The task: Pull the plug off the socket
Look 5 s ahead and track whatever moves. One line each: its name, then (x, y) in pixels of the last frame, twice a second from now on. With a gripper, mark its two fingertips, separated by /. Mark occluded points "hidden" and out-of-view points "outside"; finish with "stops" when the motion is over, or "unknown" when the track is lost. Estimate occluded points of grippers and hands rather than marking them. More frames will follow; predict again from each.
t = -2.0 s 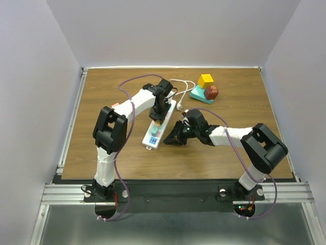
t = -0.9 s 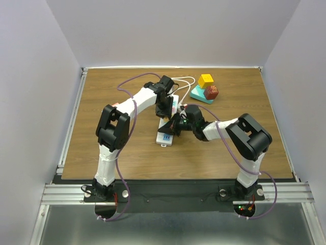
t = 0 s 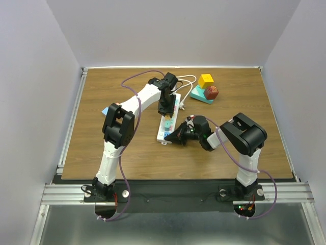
small yellow plug: (168, 116) (167, 116) (167, 116) (167, 116) (167, 115) (165, 111) (134, 97) (127, 102) (128, 105) stops
robot's left gripper: (167, 116)/(171, 117) (166, 116)/(171, 117) (166, 116)/(171, 117) (166, 116)/(171, 117) (165, 116)/(170, 116) (165, 110)/(170, 111) (131, 93)/(136, 92) (117, 100)/(128, 97) (121, 98)/(136, 95) (144, 107)/(160, 107) (157, 116)/(173, 118)
robot's right gripper: (164, 139)/(164, 139) (161, 136)/(161, 136) (160, 131)/(160, 131) (161, 129)/(161, 129) (163, 129)/(163, 129) (164, 133)/(164, 133) (166, 138)/(166, 138) (166, 139)/(166, 139) (161, 126)/(161, 126) (170, 109)/(170, 109) (168, 108)/(168, 108)

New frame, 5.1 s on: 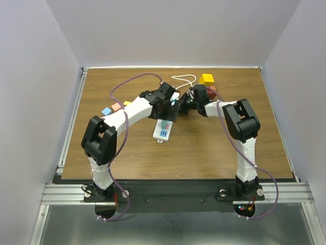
white power strip: (166, 116) (166, 116) (166, 116) (166, 116) (166, 116) (166, 116) (166, 116) (166, 116) (166, 116) (160, 114) (164, 99)
small teal plug: (164, 125) (164, 125) (165, 122) (162, 109) (124, 97) (115, 97) (114, 94) (114, 92) hidden hidden hidden
robot's left gripper: (158, 118)/(173, 120) (157, 123)/(168, 126) (162, 124)/(167, 125) (164, 108)/(169, 109) (119, 92)/(124, 91) (111, 96)/(116, 94) (107, 96)/(121, 92) (107, 96)/(121, 89) (109, 98)/(123, 90) (107, 100)/(121, 93) (100, 104)/(115, 96)
robot's right gripper: (168, 109)/(168, 109) (168, 113)/(168, 113) (169, 115)/(169, 115) (169, 115)/(169, 115) (176, 125)/(176, 125) (187, 130)/(187, 130) (189, 134)/(191, 134) (171, 136)/(173, 137) (160, 132)/(174, 132) (156, 126)/(157, 127) (157, 109)/(157, 109)

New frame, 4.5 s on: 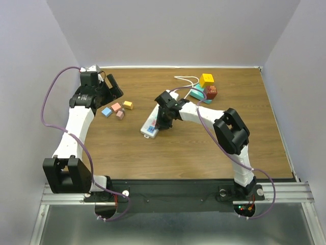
white power strip: (160, 114) (164, 99) (166, 87) (165, 82) stops
teal triangular socket: (202, 93) hidden hidden hidden (202, 94) (202, 94) (202, 94) (201, 93) (200, 97) (190, 122) (175, 129)
dark red cube plug: (210, 92) (210, 92) (210, 92) (210, 92) hidden (210, 92) (210, 92) (209, 93) (208, 96) (199, 122) (183, 131)
yellow cube plug: (206, 80) (206, 80) (206, 80) (206, 80) (206, 80) (206, 80) (206, 80) (206, 80) (205, 83) (194, 108) (181, 115)
robot's left gripper: (107, 100)/(122, 93) (100, 103)/(115, 96) (100, 106)/(116, 98) (101, 112)/(116, 104) (106, 111)/(120, 103) (111, 109)/(125, 102) (111, 107)/(125, 100) (112, 108)/(126, 101) (113, 108)/(126, 101) (117, 109)/(130, 103) (144, 115)/(155, 112)
robot's right gripper: (156, 127)/(159, 128) (156, 110)/(156, 110) (166, 93)/(166, 93) (157, 88)/(159, 90) (165, 85)/(173, 92) (197, 72)/(212, 77) (210, 82)/(225, 85) (201, 90)/(214, 92) (202, 94)/(210, 95) (193, 123)/(203, 122) (174, 132)/(184, 133)

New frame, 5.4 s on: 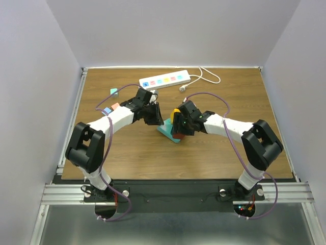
teal triangular socket: (171, 130) (171, 130) (171, 131) (171, 131) (175, 132) (178, 133) (181, 132) (186, 134) (187, 133) (183, 129) (182, 129)
dark red cube plug: (179, 132) (179, 132) (179, 133) (179, 133) (183, 133) (187, 135) (190, 133) (194, 133) (194, 133) (189, 131) (189, 130)
yellow cube plug: (177, 116) (177, 116) (177, 116) (177, 116) hidden (187, 118) (188, 116) (191, 117) (191, 117) (188, 115) (187, 115)
robot's left gripper: (161, 123)/(163, 123) (171, 120)/(171, 120) (171, 125)/(171, 125) (172, 126)/(172, 126) (177, 127)/(177, 127) (179, 128)/(179, 128) (180, 128)/(180, 128) (182, 127)/(182, 127) (177, 126)/(177, 126) (173, 135)/(173, 135) (180, 124)/(180, 124)
robot's right gripper: (171, 133)/(181, 134) (171, 133)/(184, 135) (172, 131)/(185, 132) (173, 129)/(183, 131) (178, 128)/(189, 130) (182, 131)/(192, 134) (185, 129)/(195, 130) (191, 126)/(202, 127) (188, 130)/(199, 132) (183, 125)/(194, 128) (183, 125)/(193, 128)

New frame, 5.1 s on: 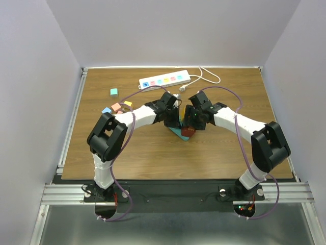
teal triangular socket: (181, 129) (184, 128) (190, 127) (191, 125) (188, 122) (186, 130) (183, 130) (180, 128) (176, 129) (170, 129) (168, 128)
dark red cube plug: (188, 130) (190, 129) (194, 128) (196, 123) (196, 112) (195, 120) (193, 122) (190, 121) (185, 126) (178, 131) (175, 130)
yellow cube plug: (187, 114) (187, 114) hidden hidden (186, 113) (186, 120) (182, 119) (181, 116) (179, 116) (176, 115) (174, 113)
robot's left gripper: (180, 127)/(180, 127) (181, 128)/(181, 128) (185, 128)/(185, 128) (188, 128)/(188, 128) (183, 132)/(183, 132) (146, 120)/(146, 120) (153, 112)/(153, 112) (159, 112)/(159, 112) (161, 113)/(161, 113) (168, 122)/(168, 122) (167, 126)/(167, 126)
robot's right gripper: (183, 125)/(193, 128) (185, 124)/(195, 126) (189, 123)/(199, 125) (193, 121)/(204, 123) (188, 105)/(199, 107) (189, 115)/(199, 117) (190, 113)/(200, 116) (184, 112)/(194, 115) (184, 113)/(194, 115) (176, 126)/(186, 128) (170, 125)/(179, 127)

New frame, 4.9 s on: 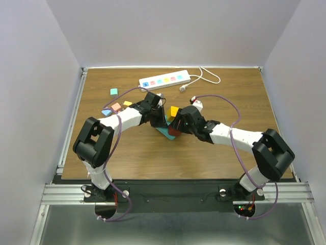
teal triangular socket: (168, 128) (168, 128) (168, 128) (166, 128) (164, 128) hidden (160, 113) stops
dark red cube plug: (175, 130) (174, 129) (174, 129) (175, 120) (179, 110) (206, 114) (224, 119) (233, 123) (236, 124) hidden hidden
robot's left gripper: (167, 126)/(167, 126) (167, 125)/(167, 125) (168, 124)/(168, 124) (169, 125)/(169, 125) (174, 134)/(174, 134) (173, 124)/(173, 124) (157, 101)/(157, 101) (152, 106)/(152, 106) (154, 109)/(154, 109) (160, 113)/(160, 113) (162, 111)/(162, 111)
robot's right gripper: (171, 125)/(180, 127) (166, 133)/(179, 135) (167, 129)/(180, 129) (169, 126)/(180, 126) (174, 108)/(185, 109) (202, 110)/(213, 113) (220, 117)/(231, 121) (218, 111)/(234, 117) (186, 103)/(202, 103) (164, 107)/(180, 105) (162, 115)/(177, 112)

